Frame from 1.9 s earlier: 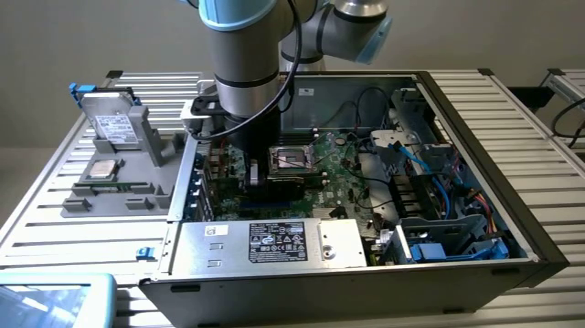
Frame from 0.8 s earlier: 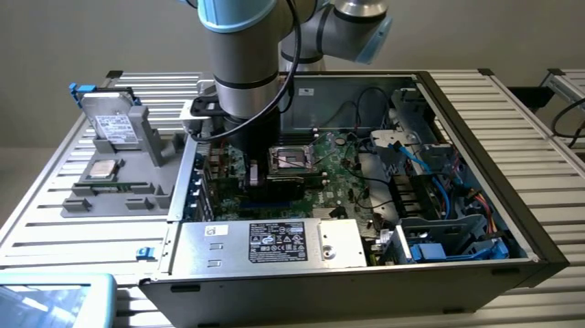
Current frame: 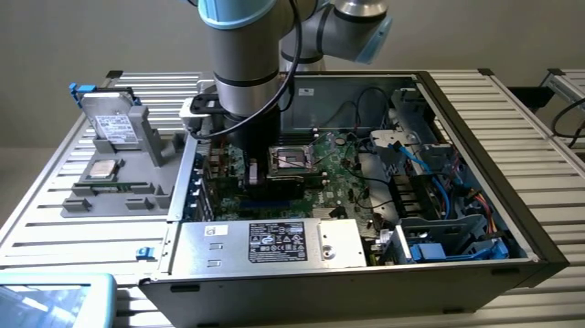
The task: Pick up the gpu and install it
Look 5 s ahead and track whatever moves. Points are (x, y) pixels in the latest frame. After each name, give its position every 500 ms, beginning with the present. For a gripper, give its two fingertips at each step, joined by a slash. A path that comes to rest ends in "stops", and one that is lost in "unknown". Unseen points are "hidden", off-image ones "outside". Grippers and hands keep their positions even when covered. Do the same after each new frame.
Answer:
graphics card: (258, 190) (259, 187) (263, 181) (267, 180) (270, 181) (269, 181) (269, 182) (268, 183) (266, 184) stops
gripper: (262, 186)/(261, 195) (262, 183)/(261, 192) (266, 178)/(266, 187) (274, 177)/(274, 186) (274, 178)/(274, 187) (274, 179)/(274, 188) (274, 180)/(273, 189) (273, 181)/(273, 190) (271, 183)/(270, 192) stops

